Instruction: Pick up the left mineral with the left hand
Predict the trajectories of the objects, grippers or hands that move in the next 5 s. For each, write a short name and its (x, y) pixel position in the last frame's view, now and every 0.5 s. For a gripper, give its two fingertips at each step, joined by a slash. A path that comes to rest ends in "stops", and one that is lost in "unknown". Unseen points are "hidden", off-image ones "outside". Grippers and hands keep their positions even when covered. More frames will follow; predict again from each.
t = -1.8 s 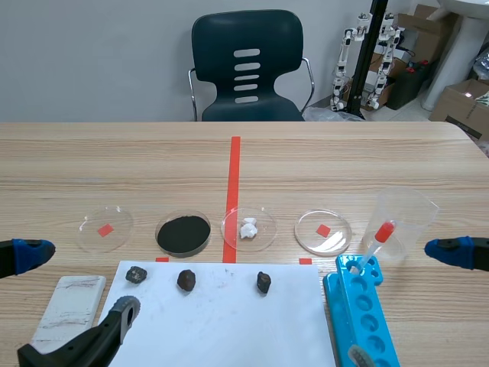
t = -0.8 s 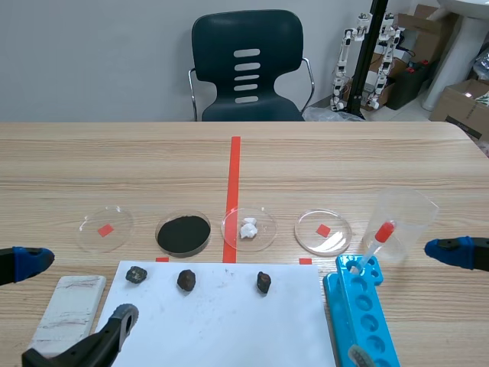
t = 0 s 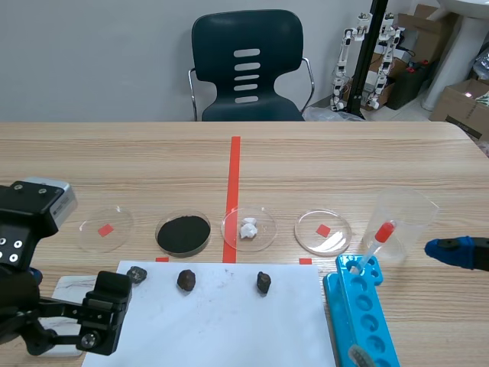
robot's left gripper: (40, 280)/(119, 290) (75, 273)/(147, 274) (85, 257)/(151, 257) (99, 259)/(161, 267) (102, 261)/(164, 269) (100, 261)/(162, 269) (94, 259)/(158, 267) (97, 261)/(159, 273) (105, 267)/(166, 278) (108, 266)/(167, 277) (108, 265)/(168, 275)

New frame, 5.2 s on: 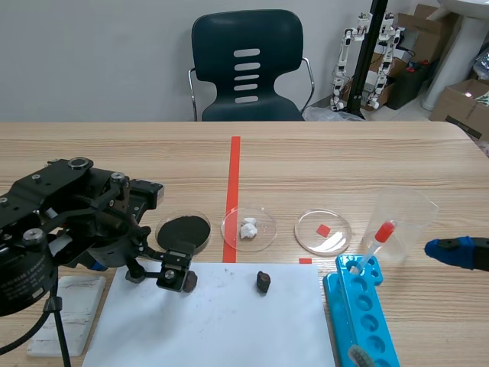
dark grey mineral: (136, 274) (136, 274) (136, 274) (136, 274) hidden hidden hidden hidden hidden (65, 229) (19, 235)
robot's left gripper: (108, 265)/(168, 275) (107, 267)/(167, 277) (107, 267)/(167, 278) (122, 270)/(151, 275) (131, 273)/(142, 275) (131, 272)/(141, 274) (130, 272)/(140, 274) (123, 258)/(133, 259) (88, 241)/(100, 241) (43, 231)/(56, 234) (3, 240)/(16, 245)

